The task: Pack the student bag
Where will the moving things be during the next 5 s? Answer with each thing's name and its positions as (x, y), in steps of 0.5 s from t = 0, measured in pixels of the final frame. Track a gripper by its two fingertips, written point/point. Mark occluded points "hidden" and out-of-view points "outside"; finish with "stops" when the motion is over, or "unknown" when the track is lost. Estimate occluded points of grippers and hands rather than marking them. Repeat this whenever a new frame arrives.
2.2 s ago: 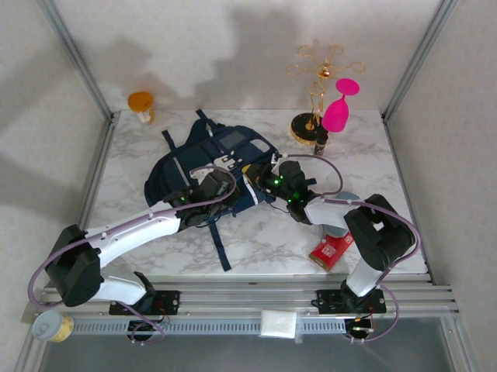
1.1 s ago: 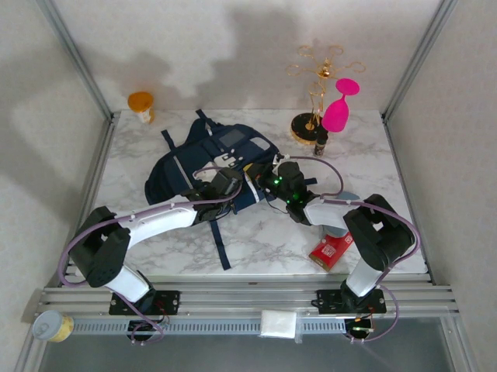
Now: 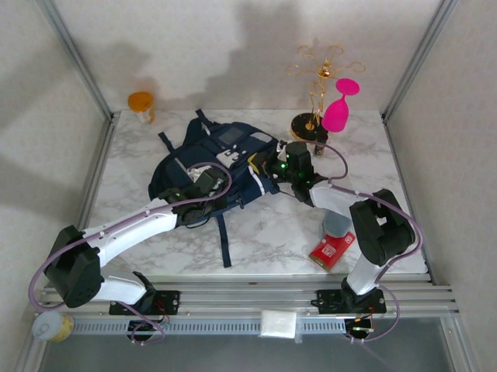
navy blue backpack: (214, 167) (214, 167) (214, 166) (214, 166) (223, 168) (231, 170) (231, 170) (229, 168) (229, 168) (231, 171) (235, 172)
robot's left gripper: (217, 196)/(217, 196) (214, 200)/(215, 200) (214, 200)/(215, 200) (209, 199)/(209, 199) (206, 205)/(206, 205) (208, 208)/(208, 208) (209, 209)/(209, 209) (208, 207)/(208, 207) (199, 205)/(199, 205) (212, 210)/(212, 210) (215, 211)/(216, 211)
robot's right gripper: (250, 160)/(250, 160) (243, 163)/(254, 174) (218, 186)/(227, 195) (217, 185)/(217, 186) (255, 176)/(256, 176) (241, 187)/(254, 195) (226, 189)/(237, 198) (221, 192)/(229, 198) (218, 188)/(219, 189) (257, 178)/(260, 179) (230, 194)/(244, 205)

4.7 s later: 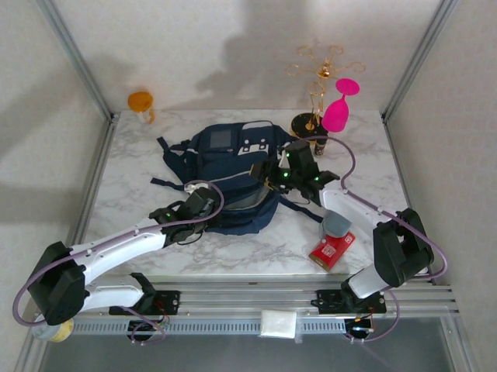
navy blue backpack: (232, 173) (235, 172) (238, 171) (245, 170) stops
robot's left gripper: (215, 211)/(215, 211) (215, 210)/(215, 210) (206, 206)/(206, 206) (200, 206)/(200, 206) (225, 203)/(233, 205) (233, 196)/(244, 198) (246, 194)/(248, 195) (241, 195)/(241, 195) (241, 198)/(242, 198) (234, 194)/(234, 194) (216, 185)/(217, 185)
robot's right gripper: (251, 174)/(262, 181) (223, 193)/(234, 202) (227, 189)/(227, 189) (254, 175)/(255, 175) (254, 172)/(254, 172) (254, 170)/(254, 171) (258, 165)/(258, 166) (260, 166)/(261, 166) (261, 167)/(261, 167) (265, 166)/(265, 166) (269, 167)/(269, 167)

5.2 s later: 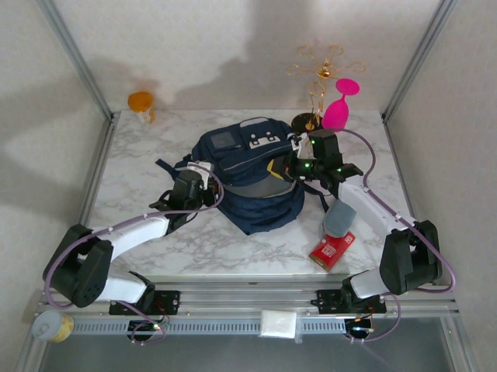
light blue pencil case: (341, 214) (341, 214) (341, 214) (342, 212) (347, 200) (349, 188) (341, 182) (331, 183) (304, 184) (281, 184) hidden
robot's left gripper: (215, 185)/(215, 185) (217, 196)/(227, 195) (287, 210)/(302, 209) (319, 221)/(329, 221) (325, 214)/(329, 214) (301, 192)/(314, 196) (259, 199)/(275, 212) (251, 186)/(262, 194) (256, 173)/(256, 173) (250, 167)/(250, 167) (249, 160)/(250, 160)
robot's right gripper: (269, 169)/(269, 169) (283, 184)/(297, 192) (358, 192)/(371, 215) (346, 203)/(356, 221) (342, 209)/(346, 214) (350, 193)/(352, 196) (336, 189)/(338, 192) (334, 190)/(336, 192) (307, 195)/(308, 197) (268, 175)/(269, 177) (237, 159)/(241, 165)

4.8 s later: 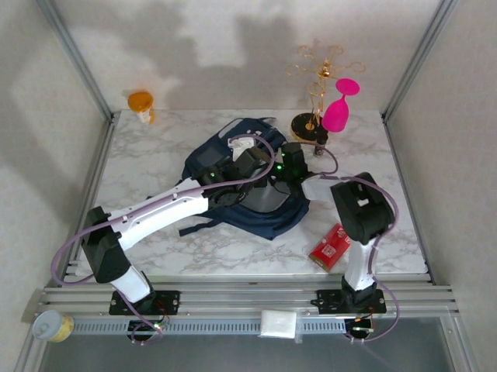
navy blue backpack: (245, 179) (243, 177) (244, 177) (243, 173) (243, 173) (242, 172) stops
robot's left gripper: (255, 167)/(255, 167) (238, 152)/(238, 152) (249, 156)/(249, 156) (279, 181)/(282, 180) (240, 164)/(257, 158) (206, 192)/(224, 183) (219, 204)/(236, 195) (210, 191)/(226, 181) (200, 199)/(211, 190) stops
robot's right gripper: (248, 164)/(249, 166) (239, 160)/(248, 169) (269, 164)/(278, 171) (298, 179)/(312, 184) (286, 190)/(301, 193) (260, 212)/(276, 213) (278, 191)/(291, 192) (255, 198)/(267, 199) (242, 203)/(255, 207) (250, 203)/(260, 207) (248, 205)/(259, 206)

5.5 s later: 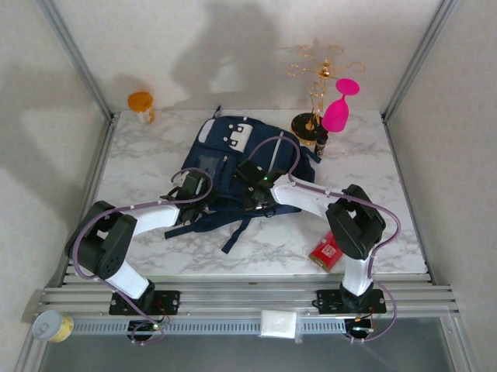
navy blue backpack: (241, 169) (241, 169) (241, 169) (241, 169) (241, 169) (241, 168) (241, 168) (241, 168) (233, 169) (224, 170) (221, 170)
robot's left gripper: (201, 199)/(211, 191) (201, 199)/(211, 191) (201, 199)/(211, 191) (201, 199)/(211, 191) (201, 199)/(210, 191) (192, 194)/(201, 186) (221, 199)/(230, 189) (233, 197)/(238, 189) (225, 186)/(225, 186) (186, 183)/(191, 178) (209, 207)/(216, 194)
robot's right gripper: (249, 203)/(262, 201) (248, 210)/(257, 207) (251, 208)/(254, 207) (249, 206)/(253, 205) (250, 204)/(251, 204) (260, 206)/(261, 206) (251, 205)/(252, 205) (250, 206)/(251, 206) (254, 204)/(255, 204) (237, 205)/(237, 205) (233, 205)/(233, 204)

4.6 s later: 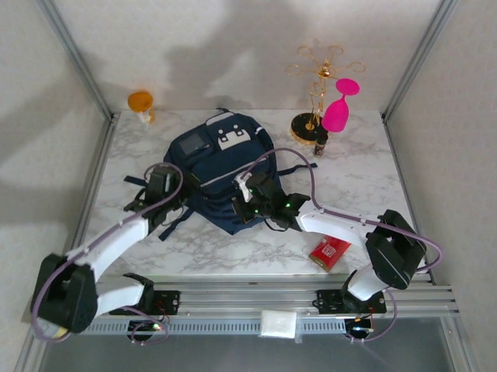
navy blue backpack: (222, 170) (221, 170) (217, 171) (210, 174) (208, 174) (207, 174) (203, 172) stops
robot's left gripper: (186, 191)/(194, 181) (211, 206)/(216, 194) (203, 191)/(203, 191) (166, 191)/(172, 183) (198, 208)/(203, 196) (207, 198)/(207, 198) (187, 192)/(187, 192) (179, 195)/(179, 194) (174, 195)/(174, 195) (161, 199)/(167, 190) (178, 196)/(186, 188)
robot's right gripper: (235, 205)/(236, 205) (233, 205)/(234, 205) (239, 205)/(239, 204) (229, 207)/(230, 207) (223, 208)/(223, 208) (227, 208)/(228, 207) (238, 193)/(238, 193) (239, 188)/(239, 188) (246, 176)/(247, 176) (248, 179)/(257, 176) (220, 166)/(235, 167)

